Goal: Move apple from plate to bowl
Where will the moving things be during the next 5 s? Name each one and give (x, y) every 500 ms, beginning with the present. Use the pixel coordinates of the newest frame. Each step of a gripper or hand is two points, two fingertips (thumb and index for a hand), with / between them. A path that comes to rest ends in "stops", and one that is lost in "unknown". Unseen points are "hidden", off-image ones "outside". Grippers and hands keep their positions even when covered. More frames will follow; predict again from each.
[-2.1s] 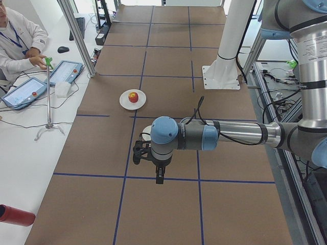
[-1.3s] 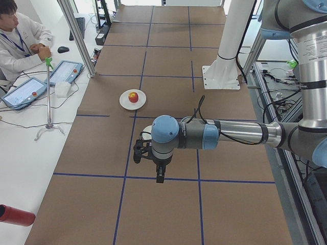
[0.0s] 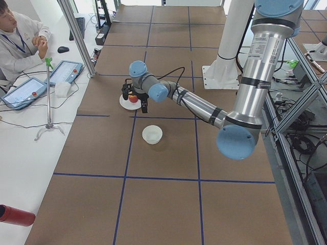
red and yellow apple: (133, 97) (133, 97) (133, 97) (133, 96) (132, 95) (134, 94) (146, 102) (153, 117) (155, 129) (153, 131) (152, 132)
black robot gripper: (145, 113)/(146, 106) (140, 108)/(141, 101) (136, 103)/(137, 97) (133, 100)/(134, 94) (132, 100)/(133, 93) (134, 99)/(135, 93) (146, 107)/(147, 101) (153, 123)/(154, 116) (154, 135)/(155, 128) (151, 137)/(153, 129) (151, 138)/(152, 130)
hand on the left: (42, 41)/(45, 42) (45, 42)/(49, 43) (48, 43)/(52, 44) (49, 44)/(53, 45) (50, 44)/(54, 45) stops
hand on the right: (36, 39)/(34, 43) (40, 40)/(39, 44) (44, 42)/(44, 46) (46, 43)/(47, 47) stops

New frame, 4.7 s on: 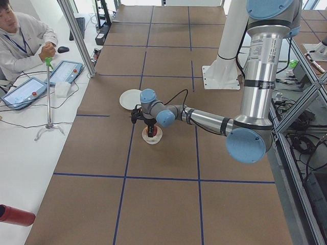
black robot gripper: (150, 137)/(152, 130) (151, 139)/(152, 131) (151, 143)/(153, 135) (152, 149)/(154, 140) (152, 156)/(154, 147) (154, 174)/(156, 164) (156, 190)/(158, 179) (157, 191)/(159, 180) (158, 192)/(160, 181) (158, 190)/(160, 180) (157, 187)/(159, 177)

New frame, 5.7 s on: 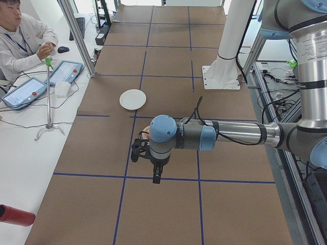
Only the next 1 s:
hand on the left: (48, 45)/(52, 48) (48, 52)/(49, 57) (49, 57)/(48, 64)

